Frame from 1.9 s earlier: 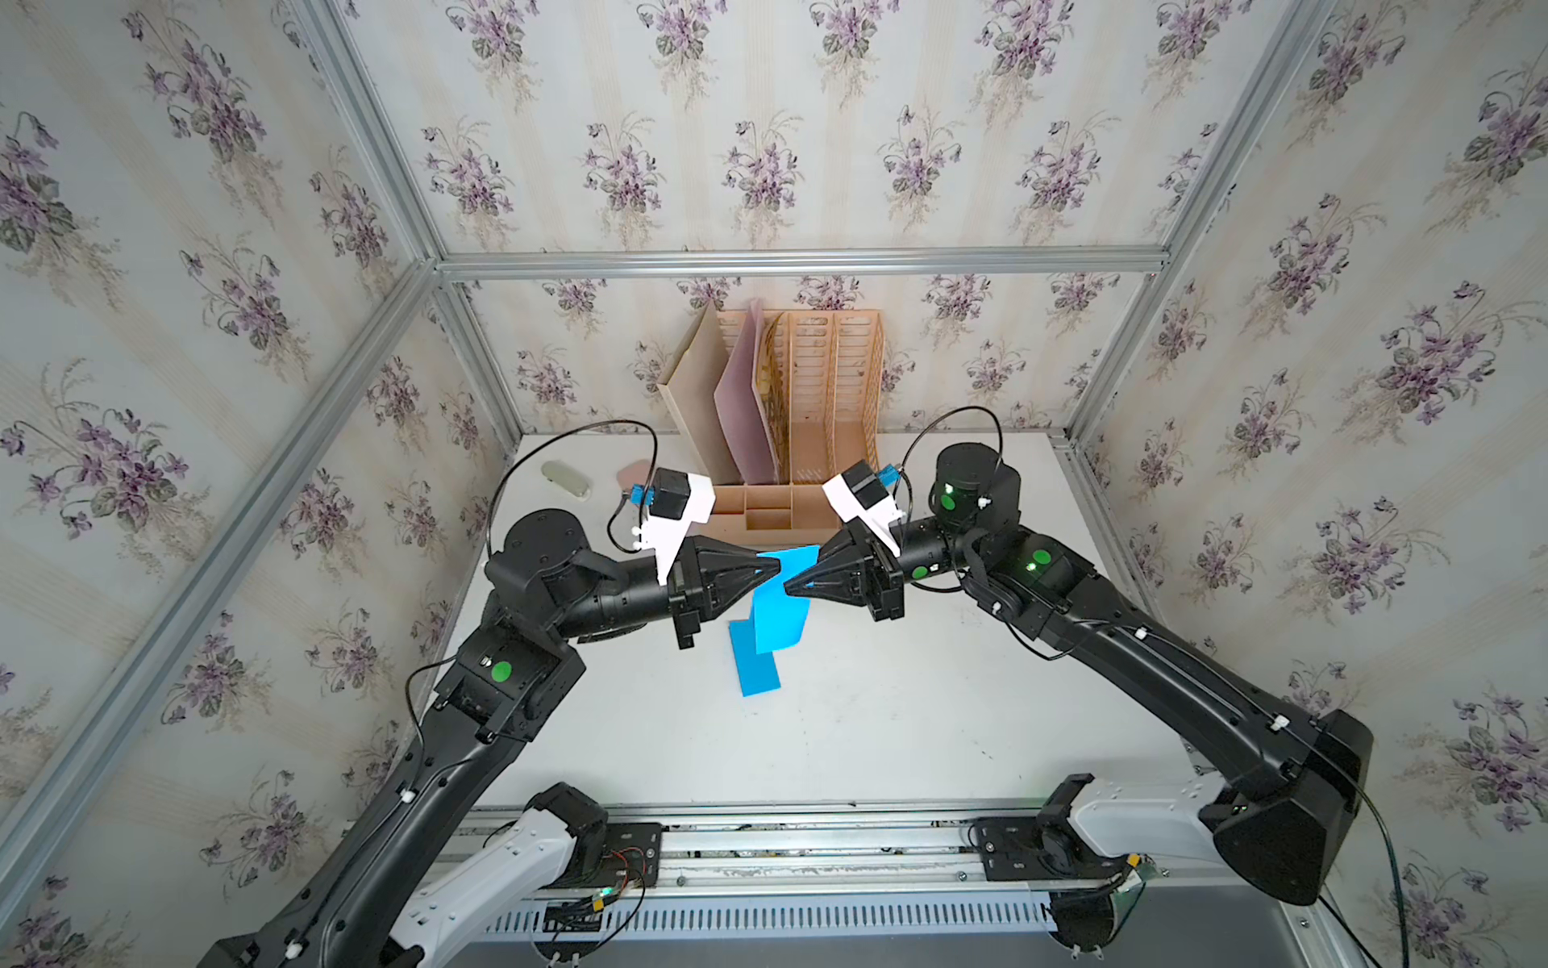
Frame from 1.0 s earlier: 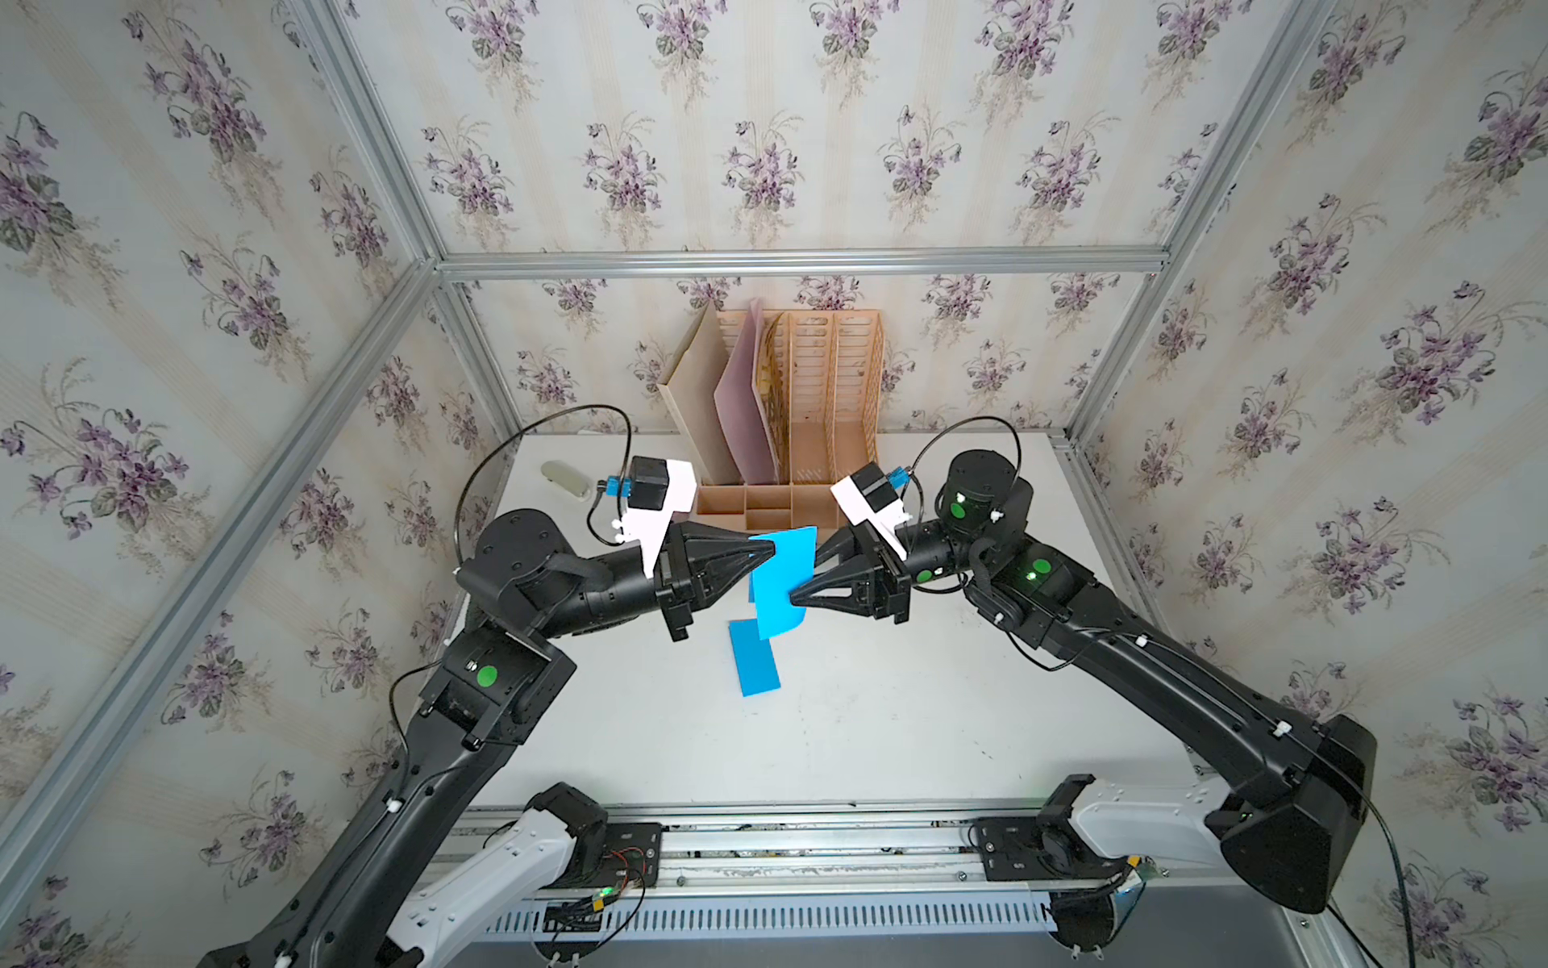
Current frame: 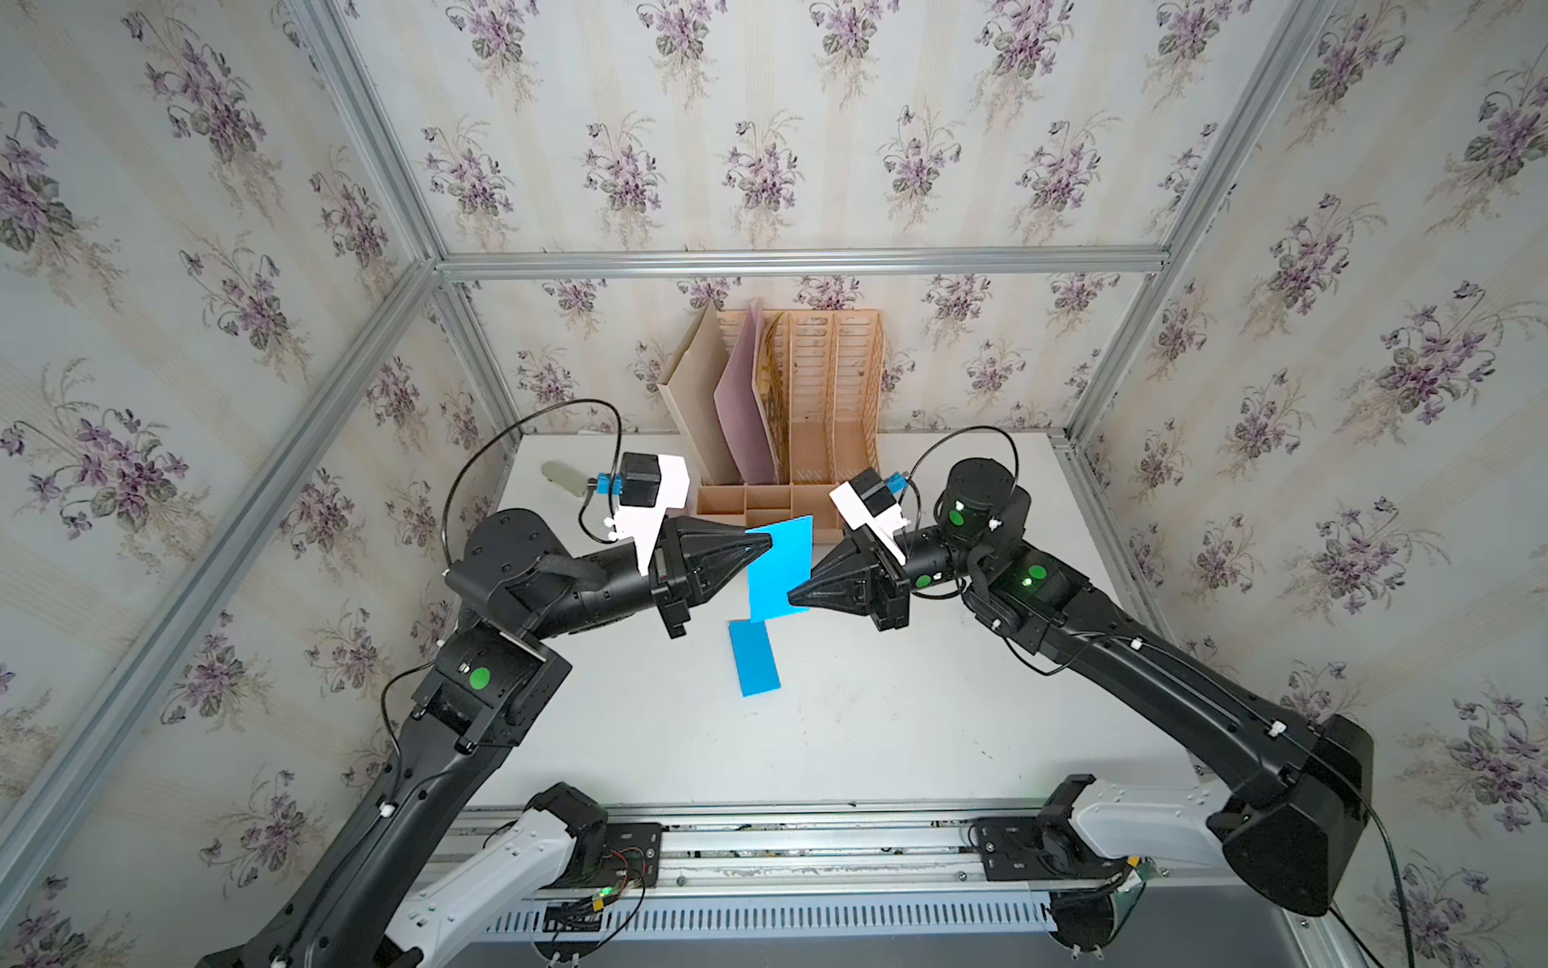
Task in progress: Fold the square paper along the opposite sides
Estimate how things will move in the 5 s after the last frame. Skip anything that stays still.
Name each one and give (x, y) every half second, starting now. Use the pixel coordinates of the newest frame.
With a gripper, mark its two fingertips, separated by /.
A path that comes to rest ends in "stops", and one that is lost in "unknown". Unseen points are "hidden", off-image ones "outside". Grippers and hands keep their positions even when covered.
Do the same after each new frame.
folded blue paper: (779, 566) (779, 564) (779, 561) (778, 561) (776, 562) (776, 569) (777, 590) (778, 598) (775, 600) (773, 589) (771, 582)
robot's right gripper: (790, 598)/(788, 595) (793, 605)/(790, 596) (794, 603)/(793, 601) (797, 608)/(795, 601) (799, 608)/(798, 605) (803, 607)/(792, 571) (792, 574)/(791, 571) (794, 572)/(791, 562) (798, 595)/(790, 566) (792, 600)/(790, 596) (791, 613)/(787, 604)

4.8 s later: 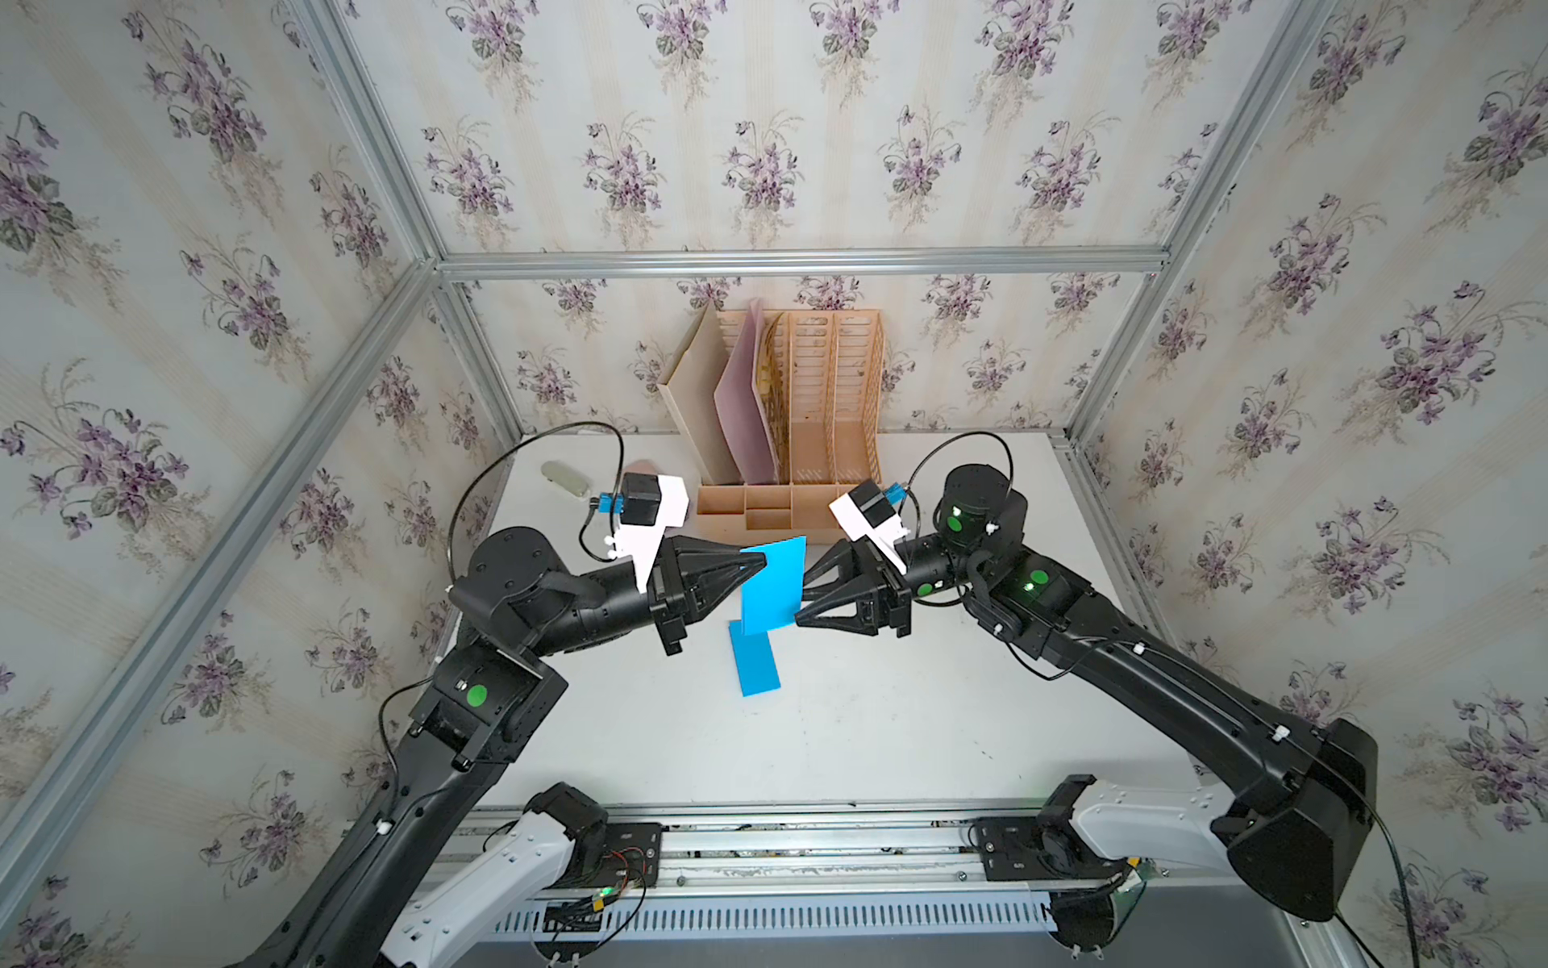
folded blue paper: (772, 583) (770, 579) (767, 592) (786, 609) (812, 629) (819, 636) stops
robot's left gripper: (763, 554)/(764, 557) (762, 553)/(763, 555) (760, 557)/(761, 558) (783, 580)/(784, 580) (811, 598)/(812, 599) (812, 607)/(813, 607) (795, 613)/(807, 612) (785, 619)/(810, 616) (759, 607)/(798, 605) (650, 543)/(715, 548) (586, 573)/(645, 578)
robot's right gripper: (797, 618)/(787, 595) (792, 614)/(789, 605) (814, 631)/(822, 581) (834, 654)/(861, 610) (840, 672)/(868, 631) (842, 675)/(872, 636) (842, 677)/(872, 639) (841, 676)/(870, 637) (839, 678)/(870, 637) (844, 623)/(891, 591) (920, 572)/(981, 558)

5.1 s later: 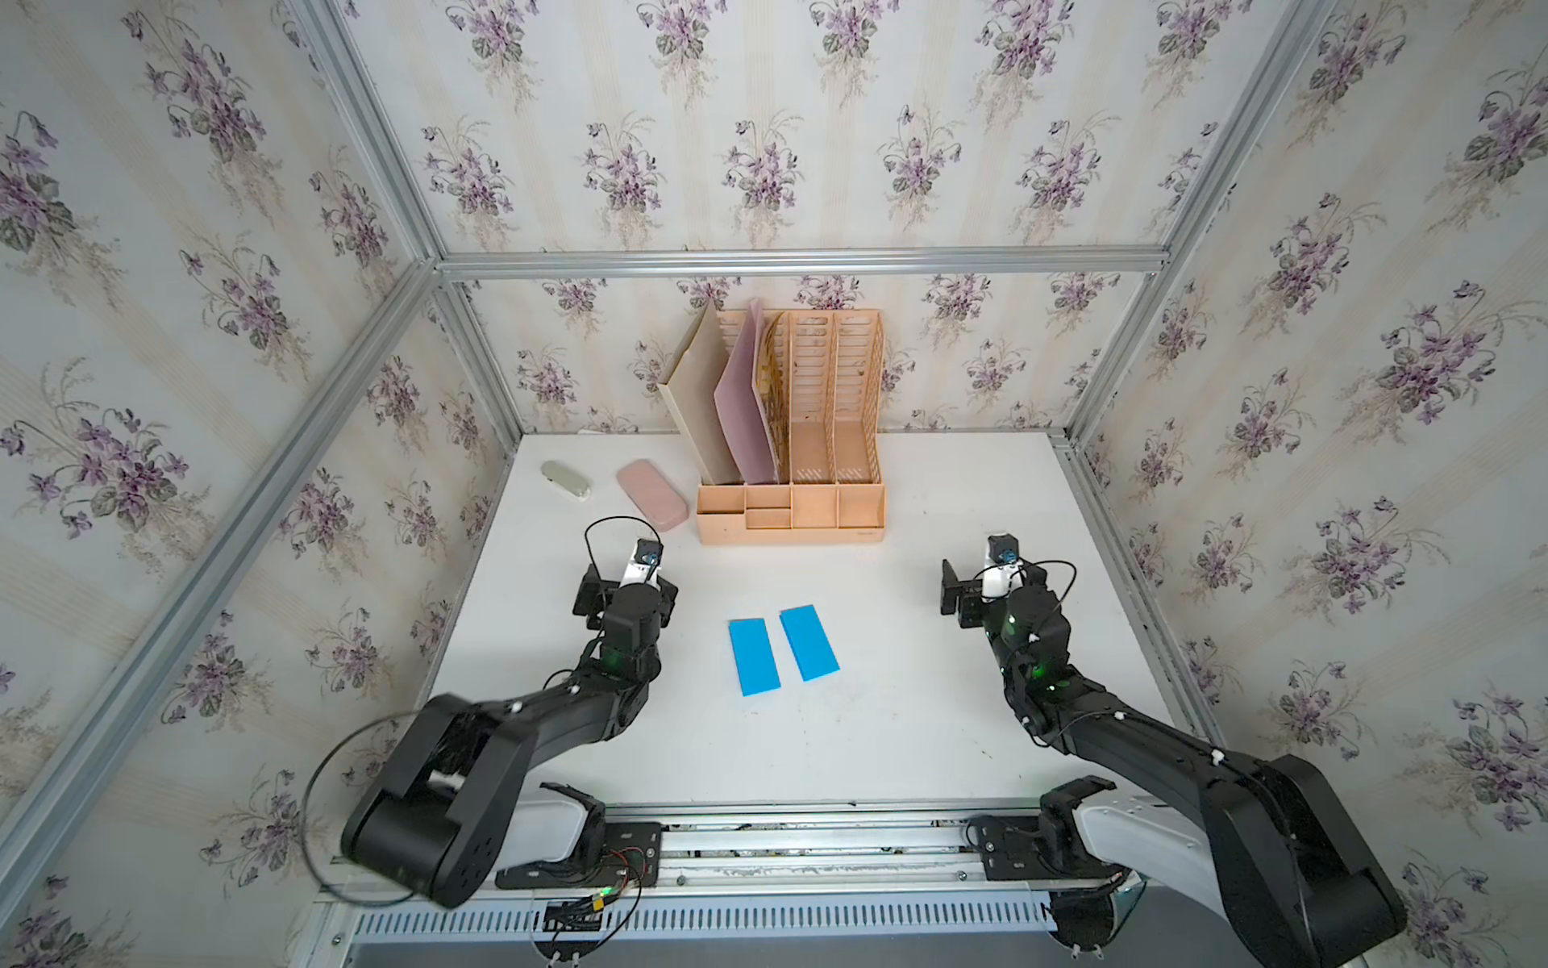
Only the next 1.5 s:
robot's right gripper: (944, 563)/(1007, 556) (992, 575)/(1053, 583) (983, 550)/(1041, 554) (982, 551)/(1040, 554)

